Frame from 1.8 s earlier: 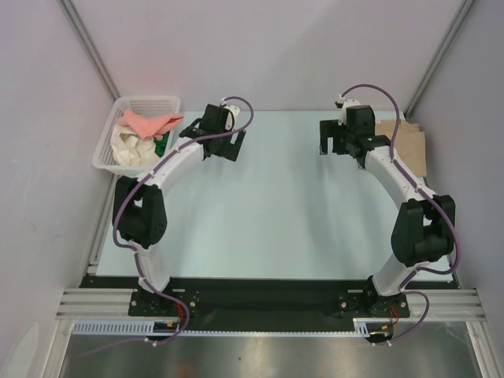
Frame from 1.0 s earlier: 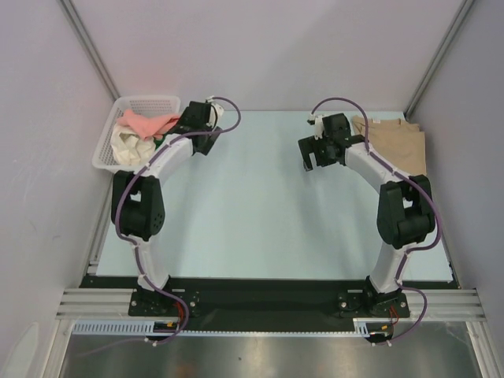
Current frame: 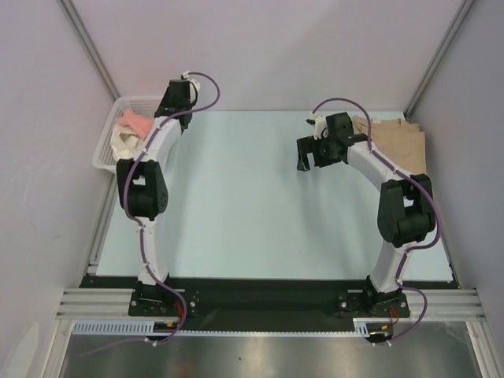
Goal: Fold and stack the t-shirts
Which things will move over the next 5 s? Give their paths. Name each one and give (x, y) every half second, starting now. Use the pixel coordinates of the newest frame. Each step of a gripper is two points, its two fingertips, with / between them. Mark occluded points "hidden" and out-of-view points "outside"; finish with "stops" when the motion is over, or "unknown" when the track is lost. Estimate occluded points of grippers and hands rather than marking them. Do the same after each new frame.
salmon pink t-shirt: (148, 124) (148, 124) (148, 124) (150, 119) (200, 122) (240, 148) (264, 178) (264, 178) (264, 178) (262, 176) (270, 175)
robot's left gripper: (161, 113)/(173, 118) (162, 117)/(168, 120) (165, 125)/(165, 125) (172, 111)/(172, 111) (197, 85)/(197, 85) (223, 68)/(223, 68) (213, 151)/(229, 161) (209, 160)/(225, 168) (203, 161)/(220, 168) (197, 158)/(214, 165) (202, 153)/(219, 160)
robot's right gripper: (299, 168)/(319, 162) (298, 171)/(319, 164) (296, 172)/(316, 164) (297, 149)/(319, 140) (298, 138)/(320, 127) (303, 145)/(326, 134) (308, 184)/(323, 166) (277, 219)/(281, 198) (258, 217)/(259, 200) (260, 209)/(260, 209) (279, 134)/(279, 134)

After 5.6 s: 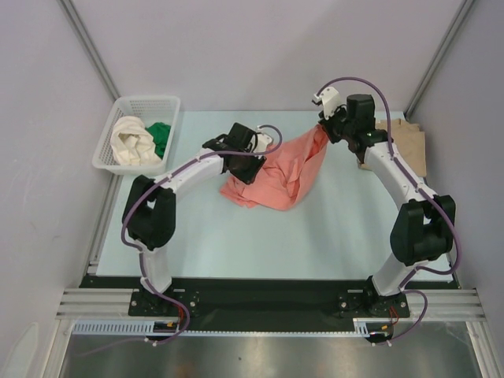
salmon pink t-shirt: (279, 173) (279, 174) (279, 176) (280, 189) (280, 203) (280, 203) (280, 203) (280, 203) (282, 201) (285, 198) (290, 190)
robot's left gripper: (245, 175)/(253, 181) (246, 186)/(251, 189) (247, 173)/(247, 173) (235, 200)/(239, 203) (231, 192)/(241, 202) (221, 184)/(232, 193) (216, 187)/(227, 195) (213, 184)/(224, 193) (211, 184)/(223, 192) (211, 181)/(222, 189) (221, 155)/(231, 163)
robot's right gripper: (324, 127)/(324, 127) (321, 132)/(321, 132) (323, 131)/(323, 131) (346, 172)/(350, 169) (311, 175)/(316, 162) (285, 202)/(283, 190) (288, 213)/(283, 203) (290, 217)/(285, 208) (286, 215)/(285, 212) (284, 195)/(284, 195) (329, 87)/(329, 87)

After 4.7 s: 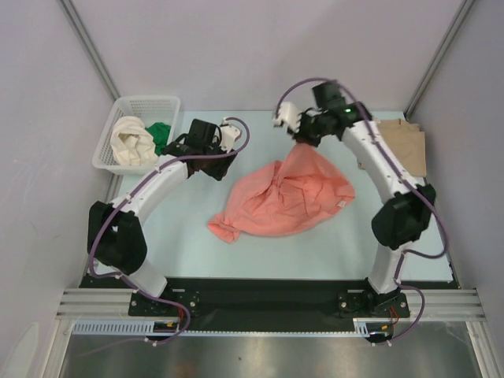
salmon pink t-shirt: (286, 196) (291, 190) (294, 189) (296, 188) (296, 187) (296, 187) (295, 186) (295, 186) (295, 186) (296, 185) (298, 181)
robot's left gripper: (214, 165)/(225, 173) (232, 167)/(240, 175) (244, 191)/(250, 200) (245, 202)/(245, 202) (228, 167)/(228, 167) (222, 139)/(226, 143) (223, 149)/(232, 157) (240, 165)/(247, 173) (247, 163)/(250, 166) (246, 154)/(246, 154) (205, 130)/(205, 130)
robot's right gripper: (297, 141)/(297, 141) (329, 89)/(329, 89) (327, 101)/(327, 101) (329, 102)/(329, 102) (339, 118)/(339, 118) (356, 97)/(356, 97) (347, 116)/(347, 116) (345, 118)/(345, 118) (345, 120)/(345, 120) (346, 119)/(346, 119) (382, 95)/(382, 95)

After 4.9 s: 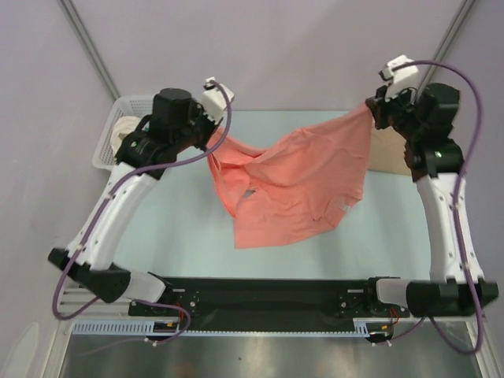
salmon pink t-shirt: (298, 180) (299, 188) (289, 201) (289, 201) (289, 201) (289, 201) (289, 201) (289, 201) (288, 198) (284, 190) (283, 170)
robot's left gripper: (213, 127)/(213, 127) (204, 143)/(204, 143) (209, 143)/(221, 149) (202, 168)/(210, 173) (197, 168)/(204, 176) (199, 170)/(204, 176) (198, 172)/(203, 179) (200, 173)/(204, 179) (202, 176)/(202, 176) (200, 154)/(200, 154) (183, 112)/(183, 112)
robot's right gripper: (368, 100)/(368, 100) (382, 95)/(382, 95) (356, 114)/(356, 114) (354, 120)/(354, 120) (353, 121)/(353, 121) (353, 122)/(353, 122) (354, 122)/(354, 122) (353, 122)/(353, 122) (354, 122)/(354, 122) (360, 116)/(360, 116) (393, 84)/(393, 84)

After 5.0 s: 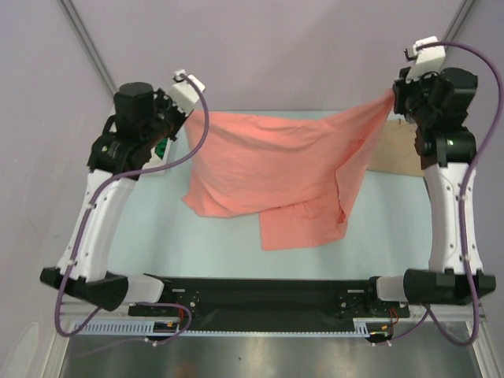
salmon pink t-shirt: (283, 169) (318, 170) (300, 208) (289, 203) (283, 163) (306, 134) (295, 187) (289, 231) (284, 213) (278, 195) (269, 188)
robot's left gripper: (180, 111)/(180, 111) (121, 119)/(121, 119) (139, 120)/(139, 120) (186, 152)/(186, 152) (190, 98)/(190, 98) (164, 103)/(164, 103) (62, 112)/(62, 112) (159, 135)/(159, 135) (194, 165)/(194, 165) (188, 136)/(188, 136) (180, 117)/(180, 117)
robot's right gripper: (396, 84)/(396, 84) (491, 105)/(491, 105) (457, 77)/(457, 77) (357, 108)/(357, 108) (364, 62)/(364, 62) (420, 52)/(420, 52) outside (393, 88)/(393, 88) (335, 127)/(335, 127) (331, 93)/(331, 93) (327, 99)/(327, 99)

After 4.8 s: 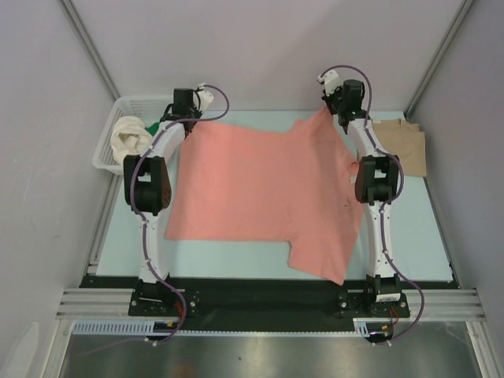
salmon pink t-shirt: (271, 189) (266, 187) (265, 184) (265, 193) (265, 199) stops
robot's left gripper: (184, 121)/(184, 121) (181, 127)/(181, 127) (177, 127)/(177, 127) (174, 138)/(174, 138) (175, 148)/(175, 148) (173, 160)/(177, 163) (173, 158)/(183, 165) (184, 160)/(193, 167) (183, 160)/(191, 166) (182, 159)/(190, 165) (180, 153)/(188, 159)
robot's right gripper: (329, 100)/(329, 100) (325, 106)/(325, 106) (329, 95)/(329, 95) (336, 123)/(336, 123) (335, 147)/(335, 147) (325, 180)/(326, 178) (318, 170)/(324, 165) (306, 168)/(310, 164) (303, 168)/(306, 166) (302, 172)/(302, 172) (285, 196)/(288, 191)

